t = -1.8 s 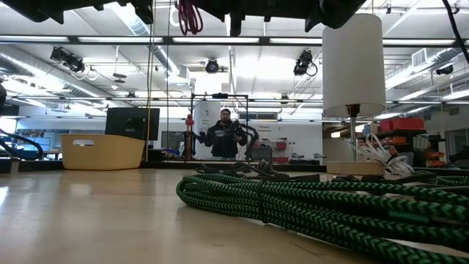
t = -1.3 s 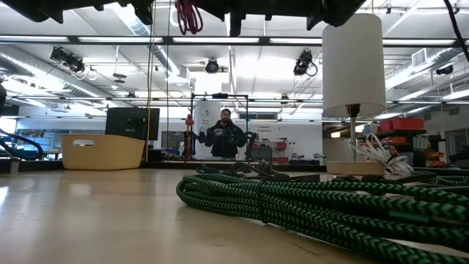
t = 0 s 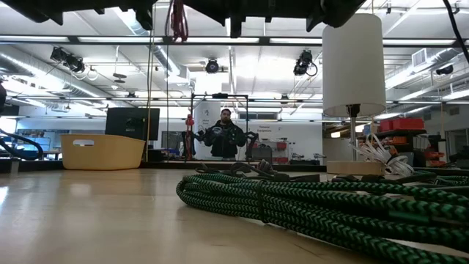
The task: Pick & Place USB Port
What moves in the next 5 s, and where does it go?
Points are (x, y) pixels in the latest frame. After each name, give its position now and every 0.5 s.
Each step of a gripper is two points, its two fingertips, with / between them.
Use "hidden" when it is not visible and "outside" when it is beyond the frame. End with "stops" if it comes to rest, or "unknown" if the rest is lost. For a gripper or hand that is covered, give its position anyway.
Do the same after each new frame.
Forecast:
red coiled cable: (177, 14) (147, 55) (116, 95) hidden hidden hidden (132, 144) stops
robot's left gripper: outside (148, 55)/(148, 55) (121, 87)/(121, 87) (113, 109)/(113, 109) (114, 121)/(115, 122) (111, 119)/(119, 124) (116, 118)/(125, 123) (157, 107)/(164, 105) (164, 43)/(162, 32) (158, 10)/outside (158, 8)/outside
robot's right gripper: outside outside/(182, 1) outside/(182, 1) outside/(182, 6) (179, 2)/(181, 9) (179, 2)/(181, 10) (179, 2)/(181, 9) (179, 4)/(181, 11) (179, 5)/(181, 12) (179, 5)/(182, 12) (200, 77)/(203, 81)

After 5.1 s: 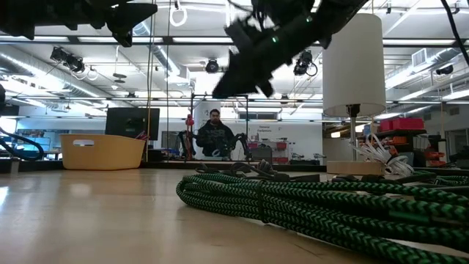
black coiled cable: (260, 169) (260, 169) (260, 169) (262, 168) (261, 144) (245, 26) hidden hidden (176, 11) stops
robot's left gripper: (158, 8)/outside (158, 7)/outside (158, 8)/outside (158, 8)/outside (158, 9)/outside (158, 8)/outside (158, 7)/outside (158, 5)/outside (158, 4)/outside (167, 4)/outside outside
robot's right gripper: (214, 96)/(219, 100) (264, 141)/(270, 144) (261, 159)/(272, 163) (268, 186)/(278, 187) (253, 144)/(255, 145) (231, 15)/(232, 18) outside outside outside/(173, 3) outside/(173, 2) (172, 5)/(173, 8)

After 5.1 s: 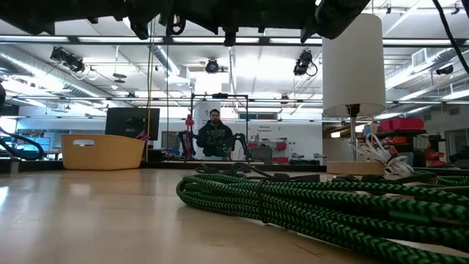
black coiled cable: (174, 13) (175, 19) (173, 17) (159, 20) (96, 34) (34, 44) (19, 25) (10, 9) hidden hidden hidden
robot's left gripper: outside (183, 4)/outside outside outside (128, 15)/(127, 10) (45, 50)/(44, 42) outside outside outside outside outside
robot's right gripper: (172, 7)/(174, 10) (173, 10)/(174, 13) (172, 12)/(174, 15) (169, 4)/(177, 21) (171, 11)/(178, 24) (174, 22)/(181, 34) (175, 25)/(182, 37) (176, 26)/(183, 38) (177, 30)/(184, 40) stops

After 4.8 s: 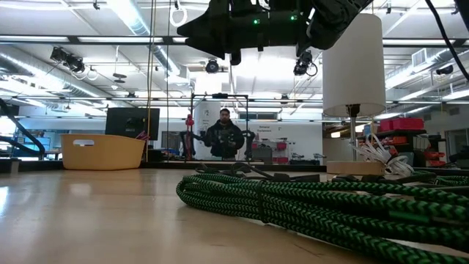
robot's left gripper: outside outside outside outside (101, 5)/outside (107, 10)/(111, 7) (113, 26)/(117, 23) (142, 57)/(144, 57) (181, 37)/(181, 37) (176, 22)/(176, 22) (177, 21)/(177, 20)
robot's right gripper: (178, 31)/(185, 42) (178, 31)/(185, 42) (178, 31)/(185, 42) (178, 33)/(185, 44) (178, 34)/(185, 44) (178, 26)/(185, 37) (178, 25)/(185, 36) (178, 27)/(185, 38) (179, 35)/(186, 45) (179, 36)/(186, 46) (187, 82)/(194, 91)

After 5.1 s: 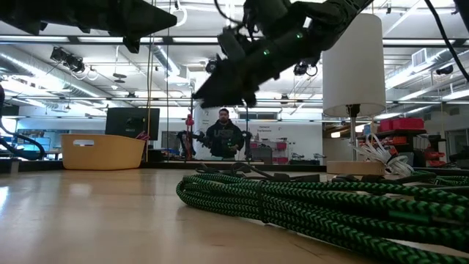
black bundled USB cable: (219, 172) (219, 172) (219, 172) (226, 172) (233, 153) (218, 46) (212, 15) (206, 11) (200, 14) (193, 16) (192, 20)
robot's left gripper: (177, 21)/(177, 20) (178, 18)/(178, 18) (178, 17)/(178, 17) (178, 15)/(178, 15) (178, 15)/(178, 14) (178, 16)/(178, 16) (179, 21)/(177, 6) (179, 17)/outside (179, 9)/outside (178, 2)/outside outside
robot's right gripper: (194, 98)/(201, 107) (225, 138)/(234, 143) (222, 160)/(230, 163) (221, 177)/(229, 179) (222, 158)/(222, 158) (217, 50)/(217, 50) (203, 12)/(203, 12) outside (181, 6)/(181, 6) (180, 7)/(180, 7) (180, 8)/(182, 12)

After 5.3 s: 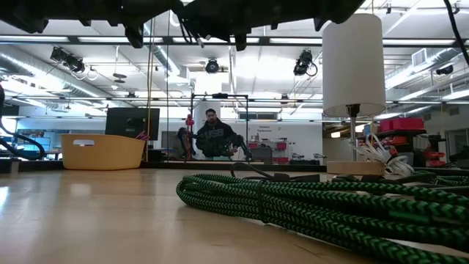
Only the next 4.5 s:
black bundled USB cable: (191, 23) (157, 27) (48, 2) hidden hidden hidden hidden hidden hidden hidden
robot's left gripper: (177, 1)/(177, 1) (160, 25)/(160, 25) outside outside outside outside (185, 37)/(187, 32) (205, 44)/(205, 40) (209, 34)/(209, 28) (209, 35)/(209, 30)
robot's right gripper: (180, 13)/(185, 24) (218, 25)/(221, 39) (224, 35)/(227, 46) (223, 35)/(226, 44) (222, 34)/(225, 43) (222, 33)/(225, 43) (220, 29)/(223, 39) (220, 29)/(223, 39) (244, 56)/(246, 66) (413, 102)/(412, 112)

